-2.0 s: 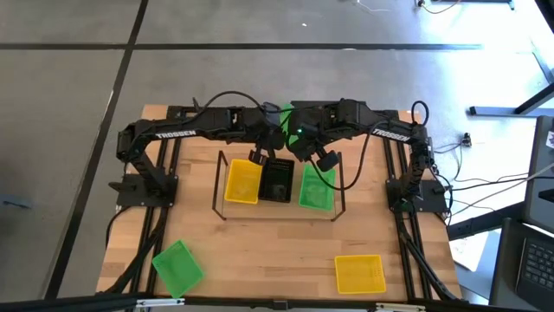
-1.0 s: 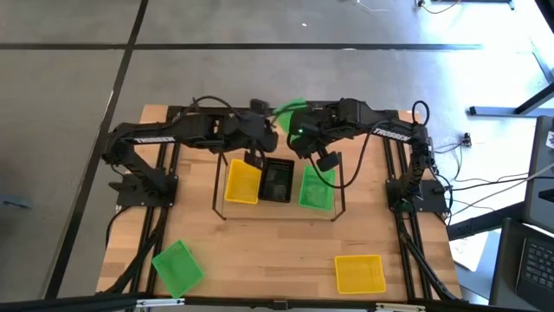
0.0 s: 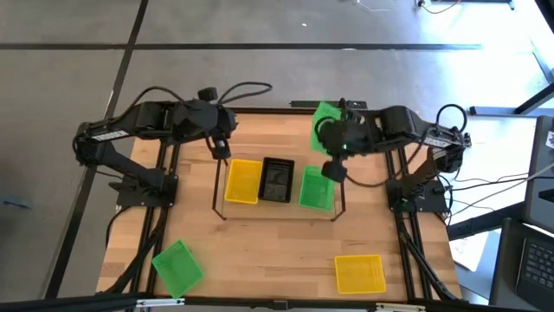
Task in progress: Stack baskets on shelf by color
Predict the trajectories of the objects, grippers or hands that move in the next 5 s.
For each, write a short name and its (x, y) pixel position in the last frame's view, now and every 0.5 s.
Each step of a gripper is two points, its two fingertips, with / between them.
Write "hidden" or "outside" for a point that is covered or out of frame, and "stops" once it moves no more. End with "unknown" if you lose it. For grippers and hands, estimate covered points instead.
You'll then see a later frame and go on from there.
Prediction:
green plastic basket: (327, 128) (317, 161) (318, 171) (319, 176) (314, 182) stops
robot's left gripper: (237, 116)/(238, 122) (238, 119)/(239, 125) (237, 122)/(238, 128) (237, 122)/(238, 128) (237, 122)/(238, 128) (237, 122)/(238, 128) (237, 122)/(238, 128) (233, 124)/(235, 129) (222, 135)/(224, 140) (199, 154)/(201, 159) (195, 203)/(194, 208)
robot's right gripper: (323, 147)/(323, 147) (314, 181)/(314, 181) (314, 190)/(314, 190) (312, 196)/(312, 196) (306, 198)/(306, 198) (305, 196)/(306, 195) (305, 199)/(306, 193) (307, 193)/(308, 187) (318, 178)/(318, 172) (335, 177)/(334, 170) (341, 176)/(340, 169)

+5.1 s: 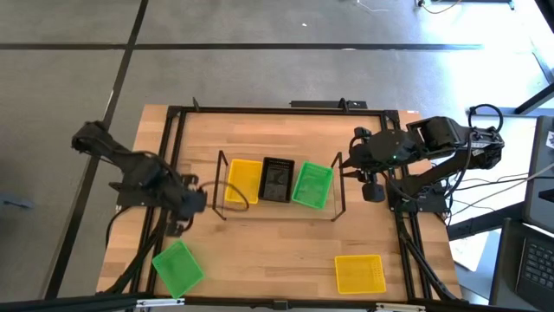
green plastic basket: (178, 269) (178, 269) (182, 268) (185, 267) (189, 266) (201, 267) (213, 266) (226, 259) (240, 251) (260, 192) (273, 129)
robot's left gripper: (194, 214)/(192, 219) (188, 243)/(185, 247) (186, 245)/(183, 249) (189, 244)/(186, 248) (193, 241)/(192, 246) (196, 248)/(195, 251) (200, 257)/(200, 257) (213, 271)/(213, 271) (229, 241)/(229, 241) (246, 180)/(246, 180) (252, 122)/(252, 122)
robot's right gripper: (340, 176)/(340, 169) (340, 176)/(339, 169) (338, 176)/(337, 168) (338, 176)/(338, 168) (338, 174)/(337, 167) (338, 174)/(337, 167) (338, 174)/(337, 167) (338, 174)/(337, 166) (338, 173)/(337, 166) (337, 165)/(337, 157) (326, 144)/(328, 136)

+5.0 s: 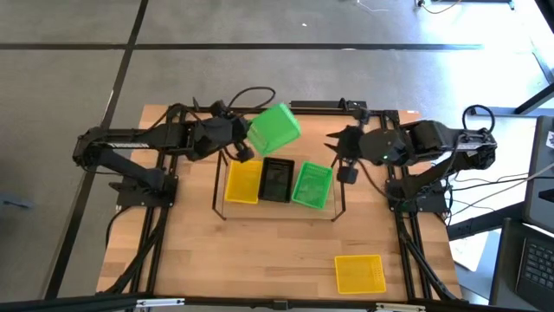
green plastic basket: (273, 129) (283, 124) (285, 124) (285, 125) (284, 127) (285, 129) (288, 132) (295, 139) (309, 163) (310, 176) (313, 181)
robot's left gripper: (252, 122)/(252, 122) (263, 117)/(263, 117) (264, 119)/(264, 119) (265, 121)/(265, 121) (266, 123)/(267, 124) (269, 122)/(271, 126) (268, 125)/(270, 129) (255, 124)/(258, 128) (237, 107)/(241, 111) (239, 130)/(241, 135) (238, 130)/(240, 135)
robot's right gripper: (326, 144)/(328, 136) (301, 130)/(304, 124) (301, 117)/(305, 111) (300, 110)/(302, 107) (300, 110)/(300, 110) (300, 111)/(300, 111) (302, 110)/(302, 110) (306, 115)/(306, 115) (319, 147)/(319, 147) (321, 161)/(321, 161) (321, 166)/(321, 166)

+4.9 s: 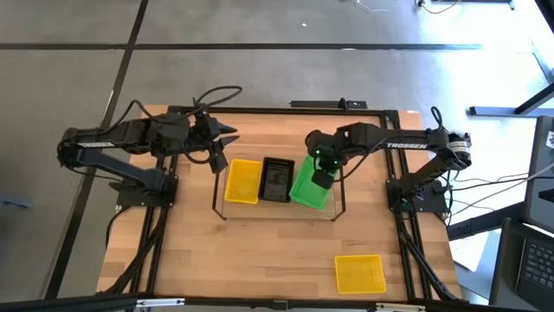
robot's right gripper: (322, 166)/(322, 166) (320, 165)/(320, 165) (318, 168)/(319, 165) (315, 165)/(316, 162) (316, 159)/(316, 155) (342, 211)/(341, 207) (357, 251)/(356, 247) (356, 258)/(355, 255) (352, 260)/(351, 256) stops

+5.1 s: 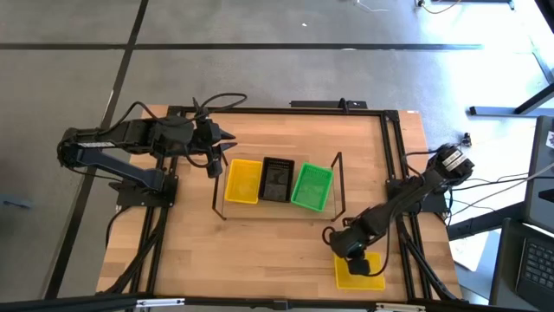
yellow plastic basket: (359, 270) (352, 266) (336, 265) (333, 258) (320, 212) (301, 159) (290, 131) (288, 129) stops
clear shelf with metal frame: (279, 185) (279, 185) (270, 184) stops
robot's left gripper: (236, 138)/(238, 143) (236, 138)/(238, 143) (236, 148)/(237, 153) (236, 151)/(237, 156) (236, 151)/(237, 156) (248, 142)/(248, 148) (275, 123)/(277, 128) (277, 119)/(279, 124) (279, 120)/(281, 125) (278, 116)/(279, 119) (277, 115)/(277, 115)
robot's right gripper: (349, 257)/(349, 254) (343, 254)/(343, 254) (325, 251)/(325, 251) (330, 250)/(330, 250) (323, 206)/(323, 206) (311, 133)/(311, 133) (301, 112)/(301, 112) stops

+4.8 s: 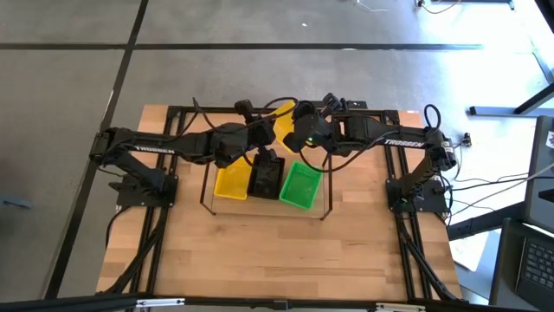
yellow plastic basket: (287, 127) (287, 127) (268, 134) (247, 145) (233, 166) (234, 177) stops
robot's left gripper: (277, 115)/(277, 115) (276, 115)/(276, 115) (265, 115)/(265, 115) (236, 125)/(236, 125) (228, 144)/(228, 144) (232, 157)/(232, 157) (236, 162)/(236, 162) (235, 153)/(235, 157) (235, 154)/(235, 157) (221, 163)/(221, 163) (220, 168)/(220, 168)
robot's right gripper: (298, 112)/(298, 112) (294, 115)/(298, 111) (291, 125)/(295, 119) (296, 127)/(300, 120) stops

